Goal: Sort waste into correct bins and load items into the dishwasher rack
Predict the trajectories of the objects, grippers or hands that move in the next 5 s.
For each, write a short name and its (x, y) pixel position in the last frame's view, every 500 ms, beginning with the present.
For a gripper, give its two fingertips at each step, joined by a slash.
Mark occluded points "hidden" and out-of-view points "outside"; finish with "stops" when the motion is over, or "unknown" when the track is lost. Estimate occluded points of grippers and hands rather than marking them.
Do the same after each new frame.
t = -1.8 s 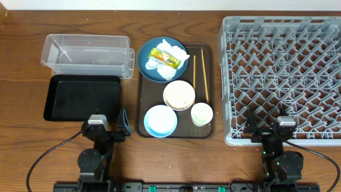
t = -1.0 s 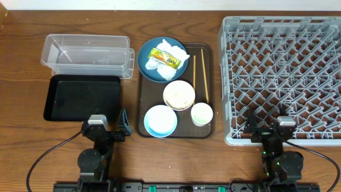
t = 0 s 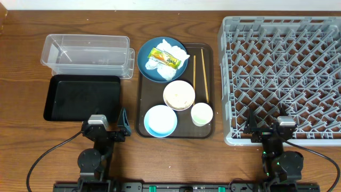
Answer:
robot's left gripper: (100, 109)/(124, 110) (100, 109)/(124, 110) (100, 109)/(124, 110) (100, 109)/(124, 110) (101, 107)/(126, 109) (99, 98)/(126, 102) (115, 60)/(141, 67) (145, 36)/(169, 41) (158, 43)/(179, 48) (159, 54)/(178, 57) (160, 57)/(177, 60)
robot's right gripper: (250, 108)/(279, 108) (250, 108)/(279, 108) (250, 108)/(279, 108) (250, 108)/(279, 108) (253, 105)/(283, 105) (256, 103)/(288, 101) (255, 94)/(290, 87) (248, 81)/(281, 73) (240, 88)/(268, 81) (239, 90)/(267, 84) (239, 91)/(267, 85)

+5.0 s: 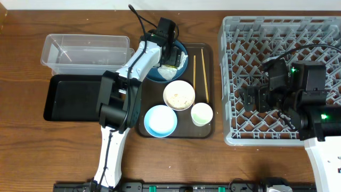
yellow-green snack wrapper: (165, 60) hidden hidden hidden hidden (91, 63) hidden (91, 63) stops
crumpled white napkin: (168, 61) (170, 63) (166, 41) (130, 37) (111, 42) (108, 55) stops
robot's left gripper: (160, 57)/(177, 60) (167, 60)/(168, 61) (159, 35)/(160, 35) (126, 28)/(127, 28) (96, 44)/(97, 43) (88, 50)/(102, 45) (127, 60)/(140, 59) (171, 81)/(183, 84) (190, 106)/(202, 110) (190, 108)/(202, 111) (193, 113)/(195, 113)

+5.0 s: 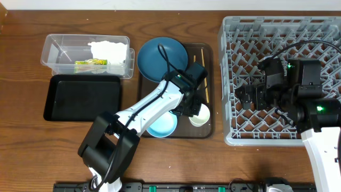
pale white cup: (199, 115) (196, 104) (194, 93) (191, 81) (188, 73) (189, 73) (190, 74) (190, 73) (190, 67) (223, 75) (251, 86)
robot's left gripper: (193, 113)/(195, 113) (194, 112)/(194, 112) (183, 92)/(184, 92) (181, 81)/(181, 81) (181, 74)/(181, 74) (182, 75)/(182, 75) (183, 76)/(183, 75) (182, 75)/(182, 75) (183, 76)/(183, 75) (171, 79)/(176, 78) (151, 81)/(160, 80)
robot's right gripper: (236, 91)/(263, 85) (235, 91)/(261, 84) (228, 84)/(252, 75) (213, 84)/(226, 73) (202, 85)/(205, 67) (198, 82)/(201, 63) (193, 85)/(195, 65) (191, 83)/(190, 68) (193, 74)/(194, 63) (228, 61)/(236, 62) (250, 89)/(266, 92)

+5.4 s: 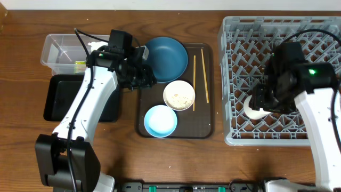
pale white cup: (257, 107) (249, 105) (246, 108) (244, 111) stops
pale pink bowl: (179, 95) (179, 95) (179, 95) (179, 95) (179, 95) (179, 96) (180, 96) (180, 97) (175, 94) (142, 89) (111, 88)
rice and food scraps: (179, 98) (179, 98) (179, 98) (179, 98) (179, 98) hidden hidden hidden (171, 95) (140, 93) (106, 95)
robot's left gripper: (149, 81)/(158, 80) (149, 81)/(157, 80) (149, 82)/(157, 81) (148, 81)/(158, 81) (180, 87)/(194, 95) (190, 98)/(201, 108) (192, 105)/(200, 112) (196, 107)/(197, 108) (196, 101)/(197, 102) (153, 80)/(154, 80) (107, 80)/(107, 80)
robot's right gripper: (252, 106)/(268, 108) (244, 101)/(259, 103) (239, 106)/(257, 107) (238, 91)/(261, 92) (247, 79)/(274, 82) (250, 79)/(278, 83) stops

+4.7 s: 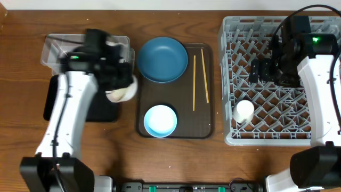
pale pink bowl: (121, 86) (104, 89) (96, 84) (92, 82) (93, 83) (117, 78) (152, 77) hidden (185, 98) stops
rice and food scraps: (119, 91) (97, 97) (96, 99) stops
robot's left gripper: (131, 78)/(131, 78) (102, 80)/(102, 80) (86, 75)/(86, 75) (79, 75)/(79, 74) (79, 74)/(79, 74) (114, 69)/(114, 69) (179, 78)/(179, 78) (200, 100)/(201, 101) (194, 100)/(202, 105) (137, 77)/(150, 76) (121, 79)/(142, 74)
robot's right gripper: (250, 79)/(278, 83) (250, 79)/(278, 82) (250, 78)/(278, 82) (250, 78)/(278, 82) (250, 78)/(278, 82) (250, 76)/(278, 80) (250, 76)/(278, 80) (250, 77)/(278, 81) (244, 72)/(271, 76) (198, 73)/(220, 72) (195, 90)/(206, 89)

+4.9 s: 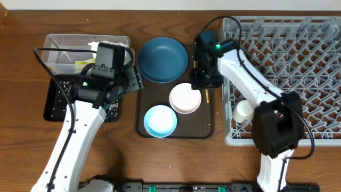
pale pink bowl: (185, 98) (186, 97) (187, 97) (188, 97) (218, 58) hidden (269, 24) (263, 32) (255, 42) (253, 45) (253, 45)
robot's right gripper: (193, 89)/(205, 87) (199, 87)/(205, 86) (198, 90)/(201, 90) (200, 95)/(200, 95) (236, 54)/(236, 54) (292, 15)/(292, 15) (280, 22)/(280, 22) (273, 33)/(273, 33) (248, 39)/(262, 33) (227, 45)/(248, 34) (168, 87)/(183, 82)

